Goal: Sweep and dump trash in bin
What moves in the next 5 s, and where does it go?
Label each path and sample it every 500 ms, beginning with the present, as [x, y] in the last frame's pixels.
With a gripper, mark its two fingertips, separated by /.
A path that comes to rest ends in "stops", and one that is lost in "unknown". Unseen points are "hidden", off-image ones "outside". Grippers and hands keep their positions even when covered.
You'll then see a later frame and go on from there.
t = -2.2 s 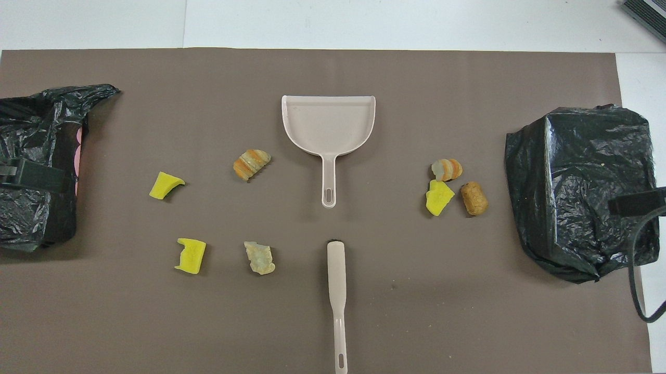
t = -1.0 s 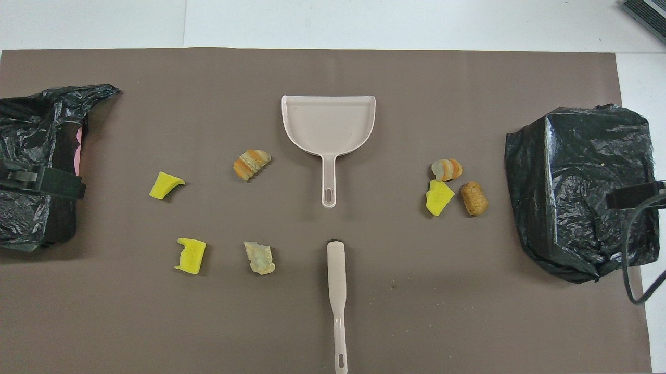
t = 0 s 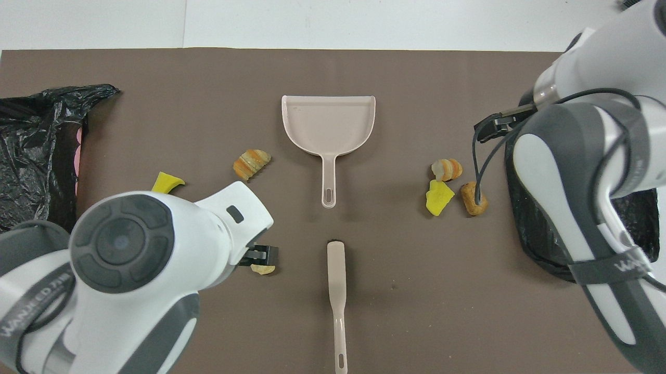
beige hand brush: [337, 306] [337, 306] [337, 306] [337, 306] [337, 306] [330, 305] [299, 295] [233, 263] [165, 228] [130, 216] [147, 213]
yellow sponge wedge: [165, 185] [165, 185] [165, 185] [165, 185] [165, 185] [165, 185] [165, 185] [165, 185] [165, 185] [165, 185] [181, 179]
robot's left gripper: [258, 252]/[205, 248] [321, 304]/[273, 301] [357, 338]/[315, 334] [357, 339]/[316, 335] [356, 339]/[320, 335] [342, 334]/[331, 333] [305, 326]/[294, 327] [247, 290]/[235, 293] [181, 250]/[168, 254] [129, 239]/[117, 242] [154, 241]/[142, 243]
robot's right gripper: [530, 126]/[483, 136] [455, 136]/[414, 142] [421, 150]/[382, 152] [398, 155]/[360, 154] [379, 158]/[341, 157] [379, 158]/[341, 157] [369, 162]/[331, 158] [353, 168]/[315, 166] [349, 179]/[315, 179] [341, 178]/[329, 179] [365, 169]/[354, 176]

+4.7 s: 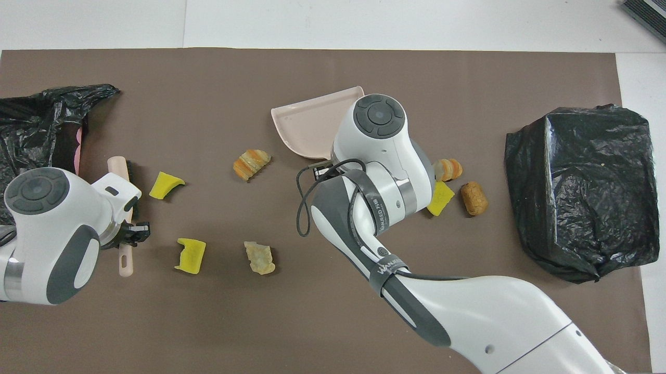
beige dustpan: [324, 132] [329, 150] [334, 176] [337, 200] [337, 205] [339, 206] [328, 220] [322, 227] [326, 238] [330, 246] [333, 245]
beige hand brush: [122, 216] [161, 211] [192, 199] [227, 196] [272, 218] [266, 236] [213, 262] [167, 283] [183, 284] [243, 278] [293, 277]
yellow sponge wedge: [165, 185] [189, 176] [214, 165] [255, 166] [304, 189] [313, 201] [301, 217] [295, 224] [300, 235] [313, 245] [338, 252]
striped croissant piece: [251, 163] [251, 163] [251, 163] [277, 170] [330, 186] [341, 191] [329, 203] [323, 210] [327, 221] [332, 229] [340, 229]
notched yellow sponge piece: [190, 256] [190, 256] [190, 256] [190, 256] hidden hidden hidden [190, 256] [207, 249] [260, 239] [312, 238]
pale bread scrap: [259, 258] [259, 258] [259, 258] [259, 258] [259, 258] hidden [259, 258] [259, 258] [259, 258] [284, 262] [322, 269]
robot's left gripper: [132, 242]/[119, 244] [174, 239]/[163, 242] [208, 220]/[197, 221] [218, 218]/[208, 217] [272, 246]/[262, 243] [269, 261]/[258, 259] [225, 291]/[212, 292] [170, 313]/[157, 317] [188, 310]/[176, 315] [262, 296]/[251, 299] [307, 306]/[296, 307]
robot's right gripper: [345, 176]/[333, 179] [375, 172]/[366, 180] [390, 186]/[386, 198] [392, 208]/[389, 220] [394, 211]/[392, 223] [396, 210]/[393, 223] [391, 214]/[390, 226] [380, 222]/[380, 235] [383, 226]/[383, 239] [391, 240]/[391, 253] [392, 240]/[392, 253]

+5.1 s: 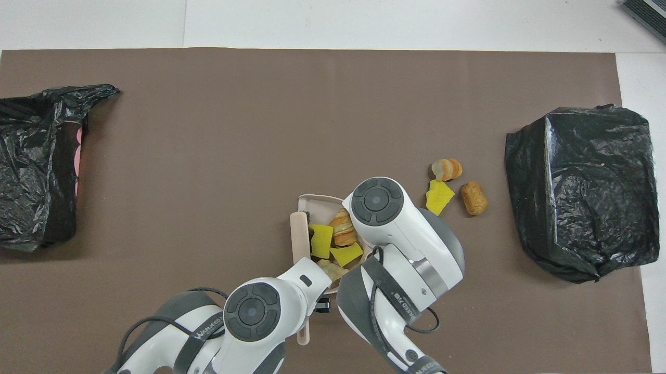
beige dustpan: [334, 244] [351, 214] [414, 156] [512, 131] [612, 159] [641, 178] [640, 184] [643, 188] [642, 190] [513, 151] [466, 147]
beige hand brush: [301, 277] [278, 276] [293, 305] [311, 340] [314, 352] stops
yellow sponge wedge: [347, 253] [361, 225] [424, 174] [518, 153] [619, 180] [649, 195] [632, 203] [596, 212] [576, 216] [576, 216] hidden
striped croissant piece: [343, 229] [360, 201] [426, 147] [523, 125] [619, 149] [649, 159] [628, 181] [603, 220] [589, 241] hidden hidden
notched yellow sponge piece: [321, 240] [333, 209] [396, 153] [492, 127] [589, 156] [616, 177] [611, 188] [612, 199] [612, 206] hidden hidden
pale bread scrap: [330, 270] [340, 241] [398, 189] [491, 164] [589, 194] [622, 214] [613, 214] [591, 205] [579, 199] hidden hidden
robot's left gripper: [311, 304]/[300, 305] [287, 302]/[276, 303] [300, 332]/[288, 334] [320, 372]/[308, 373] outside outside [321, 319]/[279, 318] [238, 223]/[187, 216] [108, 176]/[41, 167] [91, 153]/[26, 145] [79, 172]/[14, 163]
robot's right gripper: [393, 239]/[393, 252] [410, 221]/[407, 234] [477, 179]/[472, 192] [582, 160]/[575, 173] outside outside outside outside outside [574, 193]/[561, 206] [424, 193]/[409, 196]

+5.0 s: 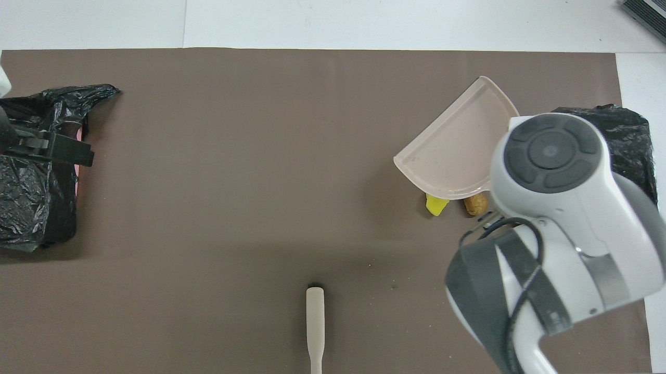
beige dustpan: [470, 148] [366, 131] [324, 128] [316, 132] [309, 135] stops
robot's left gripper: [78, 171]/[14, 162] [77, 181]/[12, 172] [72, 180]/[6, 172] [42, 183]/outside [47, 186]/outside [57, 178]/outside [135, 150]/[78, 141] [211, 139]/[160, 131] [279, 145]/[235, 139] [322, 174]/[283, 169] [323, 182]/[290, 178]
robot's right gripper: [429, 194]/[413, 199] [341, 174]/[327, 173] [323, 176]/[310, 175] [312, 183]/[297, 182] [331, 184]/[289, 181] [350, 240]/[302, 240] [350, 343]/[304, 343] [344, 373]/[301, 370] outside outside outside

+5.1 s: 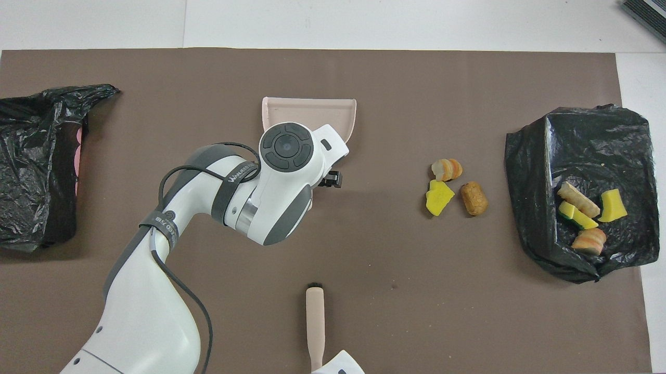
beige dustpan: [309, 135] [310, 131] [308, 127] [310, 136] [323, 177] [328, 193] [331, 196] [330, 203] stops
beige hand brush: [315, 351] [358, 317] [420, 266] [455, 237] [491, 210] [461, 209] [452, 212] [404, 221] [381, 232] [414, 248] [383, 254]
striped croissant piece: [446, 168] [446, 168] [446, 168] [446, 168] [446, 168] [433, 169] [423, 170] [389, 172] [365, 173] stops
yellow sponge chunk: [439, 197] [439, 197] [439, 197] [439, 197] [439, 197] [432, 197] [427, 198] [371, 213] [332, 223] stops
brown nugget: [473, 198] [473, 198] [473, 198] [473, 198] [473, 198] [448, 215] [439, 219] hidden hidden [388, 236] [360, 235]
robot's left gripper: [321, 182]/[292, 178] [312, 179]/[299, 178] [302, 171]/[288, 169] [293, 188]/[282, 180] [276, 206]/[270, 194] [276, 216]/[273, 203] [280, 227]/[277, 214] [278, 228]/[276, 214] stops
robot's right gripper: outside [355, 367]/[343, 366] [432, 299]/[419, 298] [502, 247]/[489, 249] [510, 236]/[499, 238] [466, 241]/[455, 243] [412, 257]/[401, 257] [371, 265]/[360, 263] [408, 257]/[395, 256] [424, 287]/[413, 285] [376, 295]/[365, 293]

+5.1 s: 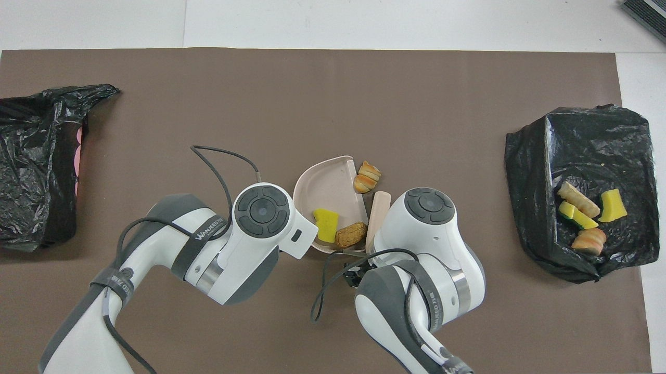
beige dustpan: [328, 208] [322, 202] [318, 200] [316, 202] [312, 205] [254, 190] [158, 170] [59, 162] [0, 159] hidden hidden
beige hand brush: [370, 255] [391, 217] [397, 199] [372, 214] [359, 223] [358, 264] [354, 314] [353, 326] stops
striped croissant piece: [366, 177] [366, 177] [362, 180] [342, 193] [327, 204] [270, 191] [176, 172] [75, 164] [10, 160] hidden hidden
yellow sponge chunk: [326, 224] [320, 221] [317, 219] [311, 223] [305, 227] [243, 212] [143, 193] [76, 190] hidden hidden hidden
brown nugget: [351, 235] [345, 228] [342, 225] [337, 229] [331, 233] [271, 222] [174, 205] [73, 198] [9, 194] hidden hidden
robot's left gripper: [271, 227]/[268, 214] [263, 223]/[260, 211] [262, 225]/[258, 212] [260, 228]/[256, 215] [250, 224]/[247, 211] [179, 201]/[178, 187] [74, 184]/[73, 168] outside outside outside outside
robot's right gripper: [371, 291]/[359, 289] [410, 250]/[398, 253] [416, 221]/[406, 226] [373, 258]/[362, 261] [380, 268]/[369, 269] [370, 323]/[357, 324] [366, 360]/[353, 360] [358, 367]/[346, 367] [365, 367]/[341, 366] [379, 312]/[337, 310] [439, 223]/[395, 217]

